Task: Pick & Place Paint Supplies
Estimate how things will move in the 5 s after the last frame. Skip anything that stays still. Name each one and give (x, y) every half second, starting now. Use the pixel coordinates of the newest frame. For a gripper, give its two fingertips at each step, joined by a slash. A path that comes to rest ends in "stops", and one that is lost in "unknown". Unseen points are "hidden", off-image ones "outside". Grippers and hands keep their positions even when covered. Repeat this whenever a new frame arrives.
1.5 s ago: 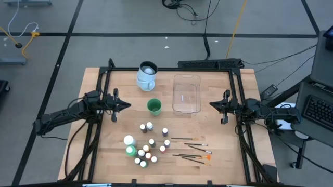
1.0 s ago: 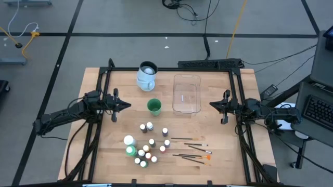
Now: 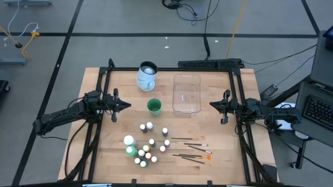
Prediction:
robot's left gripper: (131, 105)/(131, 106) (131, 105)/(131, 106) (131, 103)/(131, 104) (130, 100)/(130, 101) (128, 90)/(128, 91) stops
robot's right gripper: (210, 104)/(210, 104) (210, 104)/(210, 104) (210, 104)/(210, 104) (212, 102)/(212, 102) (203, 97)/(203, 97) (178, 108)/(178, 103) (166, 130)/(165, 121) (162, 139)/(161, 130) (165, 146)/(162, 136) (166, 148)/(164, 139) (167, 147)/(165, 138)

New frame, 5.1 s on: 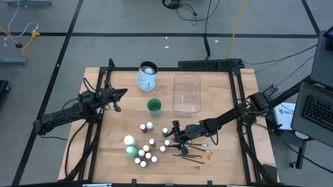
purple paint bottle with white cap: (167, 144) (167, 144) (167, 144) (167, 144) (167, 143) (168, 131) (174, 90) (177, 84) (179, 83) stops
robot's right gripper: (167, 147)/(164, 138) (166, 146)/(164, 137) (166, 146)/(163, 138) (166, 146)/(164, 138) (165, 144)/(164, 140) (170, 134)/(169, 129) (174, 86)/(176, 82) (176, 81)/(178, 78) (180, 79)/(182, 77) stops

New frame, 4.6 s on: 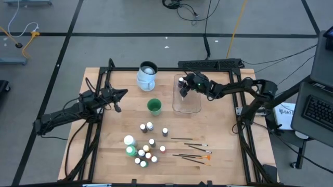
robot's right gripper: (179, 79)/(181, 77) (178, 81)/(181, 77) (181, 84)/(183, 78) (195, 113)/(195, 107) (199, 111)/(199, 111) (182, 115)/(182, 111) (160, 133)/(159, 124) (163, 134)/(161, 126) (164, 133)/(162, 126) (164, 133)/(163, 128) (163, 129)/(162, 125)

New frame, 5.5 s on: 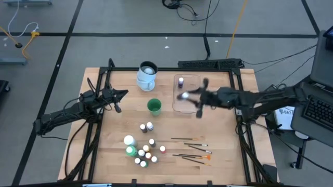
dark gray paint bottle with white cap: (183, 96) (187, 83) stops
robot's right gripper: (186, 95)/(187, 91) (188, 80)/(189, 77) (187, 79)/(189, 77) (186, 78)/(188, 76) (185, 77)/(188, 73) (184, 90)/(185, 86) (186, 116)/(186, 115) (169, 125)/(168, 120) (161, 150)/(158, 140) (162, 153)/(158, 144) (162, 153)/(159, 145)

